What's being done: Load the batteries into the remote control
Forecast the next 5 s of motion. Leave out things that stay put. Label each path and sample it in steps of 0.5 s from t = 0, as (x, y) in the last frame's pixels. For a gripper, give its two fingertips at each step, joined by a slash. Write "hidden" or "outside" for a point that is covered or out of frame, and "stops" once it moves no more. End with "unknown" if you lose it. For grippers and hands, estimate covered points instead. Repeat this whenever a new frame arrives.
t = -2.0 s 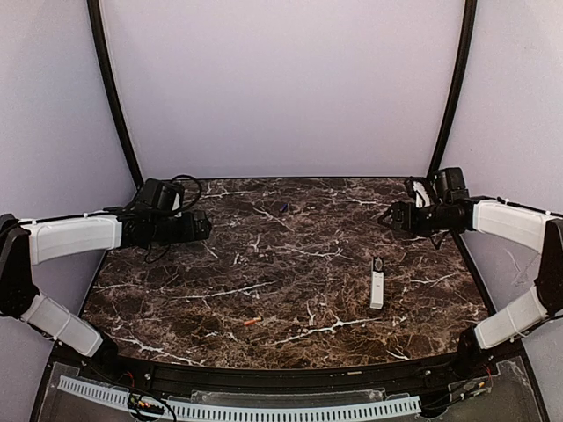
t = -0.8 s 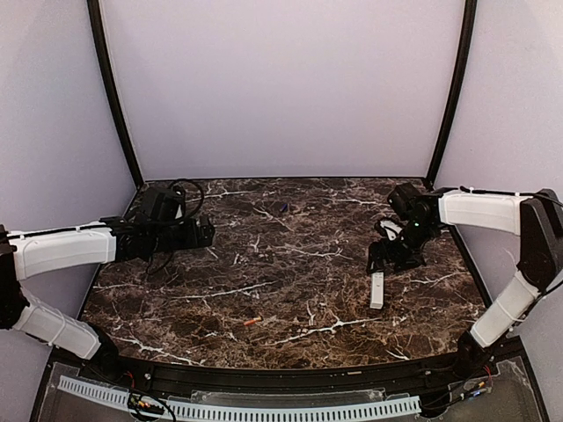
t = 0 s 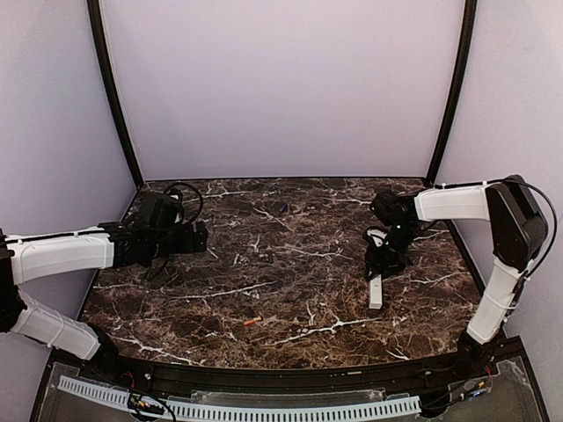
white remote control: (376, 283) (369, 282) (363, 272) (340, 228) (320, 184) (310, 189) (306, 189) (303, 191) (302, 189) (300, 196) (291, 227)
white battery cover: hidden hidden hidden hidden hidden hidden (300, 188) (296, 190) (296, 188) (295, 194) (289, 224)
robot's left gripper: (173, 235)/(207, 233) (178, 234)/(211, 234) (183, 234)/(216, 235) (210, 225)/(237, 229) (251, 217)/(274, 247) (282, 206)/(303, 247) (289, 204)/(309, 235) (290, 204)/(307, 222) (301, 208)/(308, 217) (292, 213)/(296, 223) (274, 239)/(274, 252)
robot's right gripper: (367, 279)/(382, 277) (362, 279)/(371, 277) (360, 278)/(369, 277) (330, 208)/(336, 209) (321, 174)/(321, 178) (312, 183)/(309, 186) (307, 183)/(301, 183) (303, 186)/(296, 184) (302, 184)/(295, 181) (317, 190)/(302, 177) (334, 227)/(330, 199)

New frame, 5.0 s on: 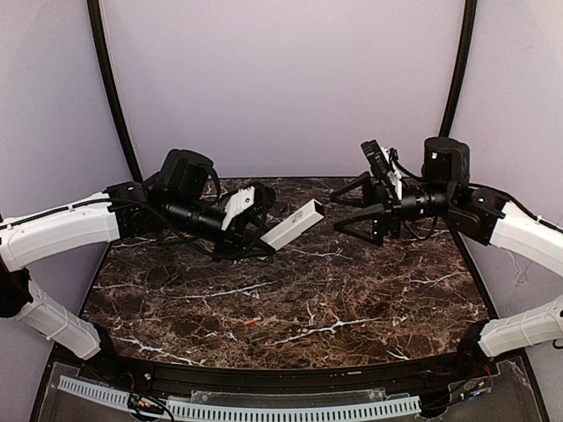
white remote control: (291, 228) (295, 254) (296, 264) (297, 260) (301, 254) (306, 238) (308, 221) stops
white battery cover: (289, 224) (294, 250) (296, 260) (297, 257) (301, 251) (306, 235) (308, 219) stops
robot's left gripper: (274, 239)/(274, 252) (274, 260)/(271, 273) (276, 267)/(273, 280) (275, 266)/(272, 279) (257, 220)/(262, 264) (241, 194)/(263, 212) (268, 219)/(278, 221) (276, 213)/(280, 211) (277, 205)/(278, 203) stops
robot's right gripper: (334, 227)/(330, 199) (314, 281)/(313, 249) (312, 275)/(311, 252) (310, 270)/(310, 256) (318, 274)/(319, 260) (321, 247)/(326, 232) (323, 237)/(329, 222) (322, 238)/(328, 223) (325, 236)/(330, 220) (322, 238)/(327, 223) (319, 238)/(324, 222)

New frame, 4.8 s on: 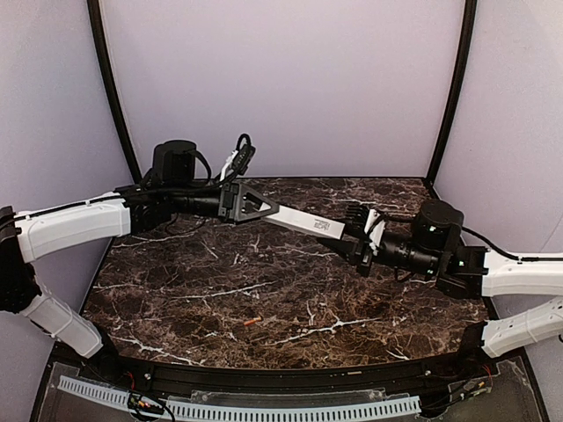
white remote control: (304, 222) (306, 221) (308, 221) (306, 222) (306, 223) (304, 224) (304, 223) (304, 226) (311, 227) (319, 228) (319, 230)
white battery cover: (304, 220) (306, 219) (308, 219) (306, 220) (306, 222) (304, 222) (304, 221) (303, 220) (292, 208) (266, 191) (230, 201)
robot's left gripper: (276, 213)/(278, 210) (277, 208)/(277, 205) (276, 211)/(275, 207) (271, 211)/(272, 209) (267, 209)/(269, 207) (264, 205)/(266, 204) (264, 207)/(266, 206) (266, 205)/(267, 205) (265, 200)/(264, 199) (230, 178)/(230, 177) (196, 202)/(196, 202)
robot's right gripper: (318, 238)/(324, 223) (323, 238)/(329, 222) (324, 238)/(330, 222) (323, 241)/(329, 225) (324, 241)/(329, 225) (324, 242)/(329, 227) (322, 241)/(328, 226) (321, 243)/(326, 229) (328, 241)/(334, 226) (335, 246)/(341, 232) (335, 248)/(341, 234)

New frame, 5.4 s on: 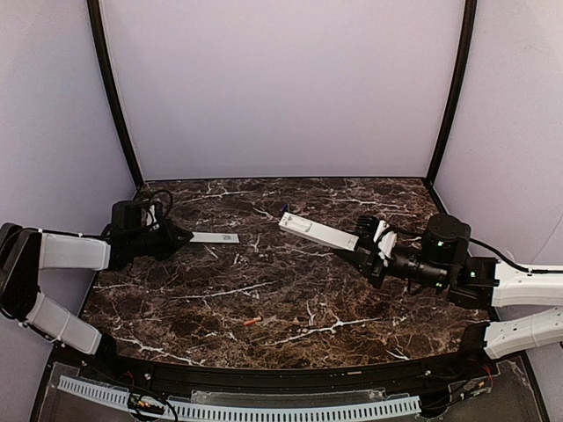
white remote control: (319, 232) (316, 237) (315, 239) (309, 250) (300, 266) (297, 277) (296, 277) (295, 277) (296, 273) (295, 252) (288, 214)
white battery cover: (213, 237) (219, 247) (223, 251) (226, 253) (226, 253) (226, 253) hidden hidden hidden hidden (226, 253)
robot's left gripper: (192, 236)/(193, 235) (197, 246)/(197, 245) (197, 254)/(202, 247) (200, 248)/(214, 235) (215, 207)/(220, 228) (261, 248)/(257, 287) (273, 278)/(270, 301) (273, 268)/(272, 293) (275, 277)/(274, 295) (276, 261)/(279, 274) (268, 224)/(276, 234)
robot's right gripper: (334, 250)/(340, 236) (331, 255)/(336, 241) (331, 256)/(336, 243) (330, 261)/(335, 247) (322, 277)/(322, 261) (320, 286)/(318, 271) (317, 288)/(316, 273) (317, 286)/(315, 271) (317, 286)/(315, 271) (323, 268)/(328, 232) (323, 225)/(342, 207)

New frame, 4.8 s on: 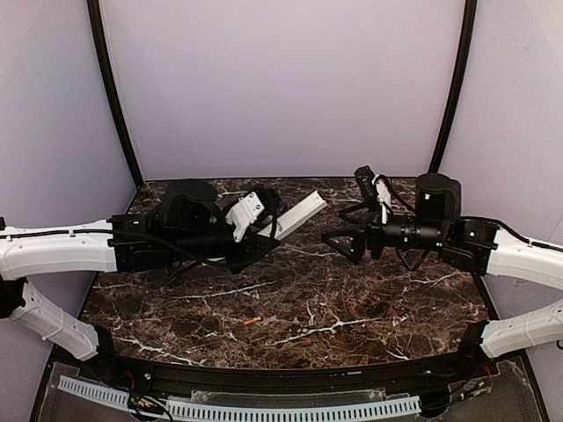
white remote control: (290, 220) (284, 202) (296, 220) (296, 214) (299, 215) (330, 212) (357, 217) (361, 220) (361, 223) stops
robot's left gripper: (271, 231)/(278, 243) (266, 216)/(276, 225) (277, 230)/(286, 241) (276, 226)/(285, 236) (272, 220)/(291, 241) (255, 204)/(280, 227) (264, 197)/(284, 208) (273, 202)/(288, 209) (276, 208)/(288, 212) (278, 210)/(287, 213) (279, 208)/(283, 209)
robot's right gripper: (322, 236)/(340, 214) (314, 211)/(332, 204) (308, 197)/(317, 201) (307, 194)/(310, 199) (311, 197)/(313, 200) (345, 194)/(346, 197) (372, 201)/(374, 204) (376, 205)/(377, 208) (375, 208)/(376, 211) stops

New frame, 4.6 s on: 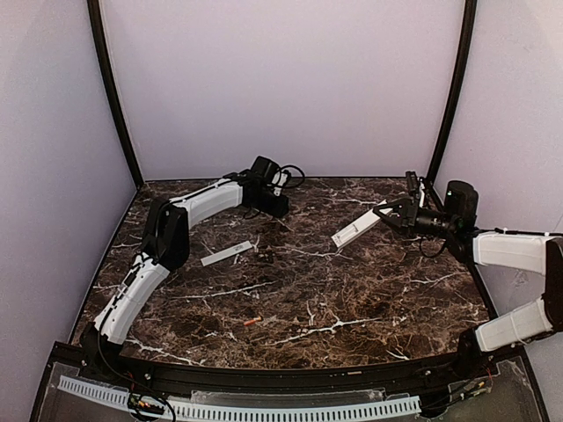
white remote control: (361, 225) (361, 225) (361, 227) (361, 231) (361, 236) (360, 240) (360, 245) (359, 249) (356, 255) (352, 258) (348, 262)
robot's left gripper: (278, 209)/(287, 212) (279, 208)/(282, 209) (278, 211)/(281, 212) (266, 248)/(268, 249) (248, 280)/(250, 281) (242, 281)/(249, 286) (243, 271)/(253, 279) (240, 289)/(249, 301) (248, 312)/(253, 324) (248, 320)/(250, 325) (249, 319)/(251, 322)
robot's right gripper: (375, 209)/(376, 213) (375, 210)/(377, 213) (376, 209)/(377, 213) (377, 209)/(378, 212) (375, 215)/(376, 218) (374, 219)/(374, 222) (372, 227)/(373, 230) (372, 231)/(372, 234) (367, 237)/(368, 241) (362, 243)/(363, 247) (359, 245)/(360, 249)

